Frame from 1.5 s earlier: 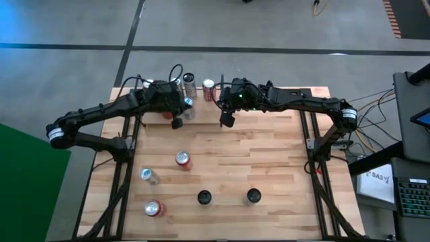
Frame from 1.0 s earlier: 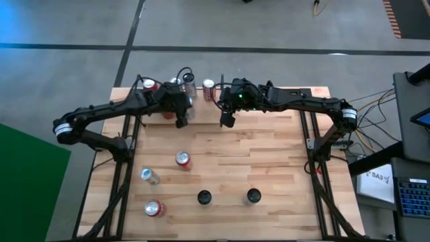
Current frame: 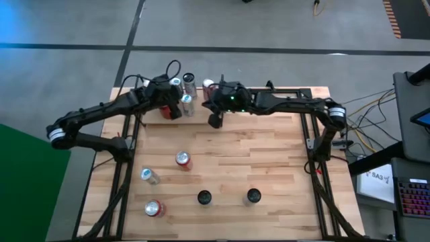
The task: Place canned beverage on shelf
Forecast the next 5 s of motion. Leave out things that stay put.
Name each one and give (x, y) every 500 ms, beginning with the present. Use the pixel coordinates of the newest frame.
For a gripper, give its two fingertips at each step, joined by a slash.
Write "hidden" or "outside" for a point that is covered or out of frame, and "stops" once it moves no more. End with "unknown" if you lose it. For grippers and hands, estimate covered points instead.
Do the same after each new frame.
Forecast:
robot's right gripper: (203, 104)/(203, 104) (193, 97)/(193, 97) (191, 99)/(191, 99) (190, 99)/(190, 99) (191, 97)/(191, 97) (189, 103)/(189, 103) (189, 104)/(189, 104) (190, 104)/(190, 104) (190, 102)/(190, 102) (189, 108)/(189, 108) (191, 103)/(191, 103)

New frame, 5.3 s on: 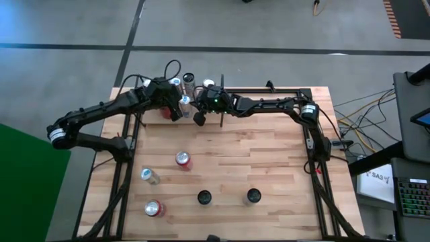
robot's left gripper: (182, 98)/(182, 98) (185, 105)/(185, 105) (185, 108)/(185, 108) (183, 98)/(183, 98) (180, 96)/(180, 96) (180, 100)/(180, 100) (179, 100)/(179, 100) (189, 109)/(189, 109) (186, 103)/(186, 103) (181, 99)/(181, 99) (177, 96)/(177, 96)

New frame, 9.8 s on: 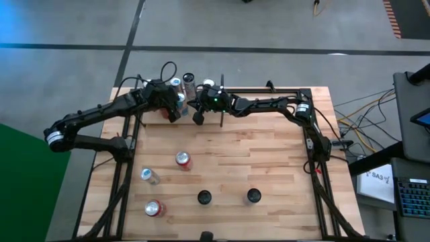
slim silver and blue can: (181, 104) (182, 104) (182, 104) (180, 103) (180, 102) (180, 102) (179, 100) (178, 99) stops
robot's left gripper: (179, 99)/(179, 99) (185, 106)/(185, 106) (184, 105)/(184, 105) (179, 102)/(179, 102) (183, 109)/(183, 109) (182, 102)/(182, 102) (179, 98)/(179, 98) (179, 100)/(179, 100) (177, 97)/(177, 97) (186, 109)/(186, 109) (190, 134)/(190, 134)
robot's right gripper: (188, 102)/(188, 102) (193, 102)/(193, 102) (198, 100)/(198, 100) (198, 101)/(198, 101) (203, 102)/(203, 102) (204, 100)/(204, 100) (205, 101)/(205, 101) (207, 103)/(207, 103) (209, 105)/(209, 105) (218, 113)/(218, 113) (226, 147)/(226, 147)

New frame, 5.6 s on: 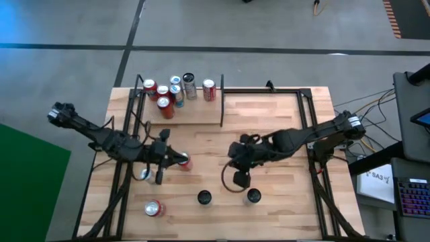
red soda can: (184, 161) (184, 161) (184, 161) (184, 161) (184, 161) (184, 161) (183, 161) (179, 154) (172, 143) (158, 127) (144, 110)
robot's left gripper: (188, 159)/(188, 159) (182, 167)/(182, 167) (173, 155)/(173, 155) (173, 153)/(175, 162) (178, 147)/(183, 164) (181, 149)/(186, 164) (183, 149)/(188, 165) (185, 151)/(190, 164) (179, 140)/(185, 153) (144, 105)/(157, 110) (137, 103)/(150, 106)
robot's right gripper: (230, 166)/(230, 166) (197, 162)/(197, 162) (187, 151)/(187, 151) (193, 149)/(193, 149) (194, 146)/(194, 146) (195, 143)/(195, 143) (196, 143)/(196, 143) (196, 144)/(196, 144) (203, 140)/(203, 140) (209, 128)/(209, 128) (209, 127)/(209, 127)

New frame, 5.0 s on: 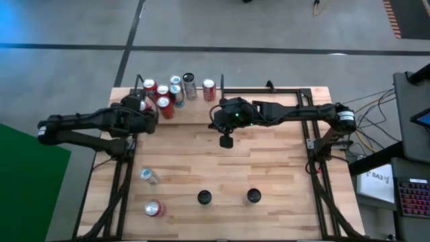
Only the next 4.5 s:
red soda can: (144, 110) (145, 112) (148, 114) (150, 115) (151, 116) (154, 112) (157, 107) (161, 105) (173, 114) (179, 112)
robot's left gripper: (137, 103)/(150, 106) (137, 106)/(151, 108) (140, 105)/(153, 109) (141, 107)/(154, 110) (142, 107)/(155, 110) (142, 106)/(156, 109) (139, 94)/(153, 100) (158, 95)/(170, 104) (169, 102)/(179, 112) (173, 99)/(183, 109)
robot's right gripper: (209, 127)/(209, 127) (208, 127)/(208, 127) (208, 127)/(208, 127) (208, 127)/(208, 127) (208, 127)/(208, 127) (208, 127)/(208, 127) (207, 124)/(207, 124) (196, 126)/(196, 126) (191, 121)/(192, 114) (190, 126)/(193, 109)

